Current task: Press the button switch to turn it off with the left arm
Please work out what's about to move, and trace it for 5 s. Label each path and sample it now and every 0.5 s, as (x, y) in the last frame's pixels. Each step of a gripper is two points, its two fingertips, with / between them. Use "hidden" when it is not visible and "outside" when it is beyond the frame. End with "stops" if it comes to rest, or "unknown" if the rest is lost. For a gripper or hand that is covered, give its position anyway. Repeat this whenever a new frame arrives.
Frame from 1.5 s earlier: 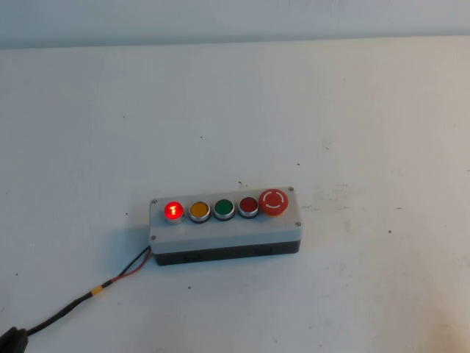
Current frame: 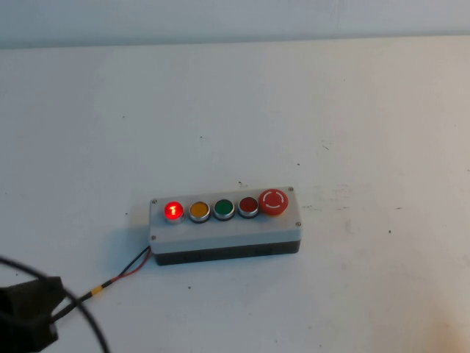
black robot gripper: (58, 277)/(63, 290) (110, 239)/(116, 247) (163, 202)/(168, 204) (173, 208)/(179, 208) (173, 206)/(179, 206) (173, 207)/(179, 207) (165, 204)/(170, 206) (133, 195)/(131, 207) outside outside outside

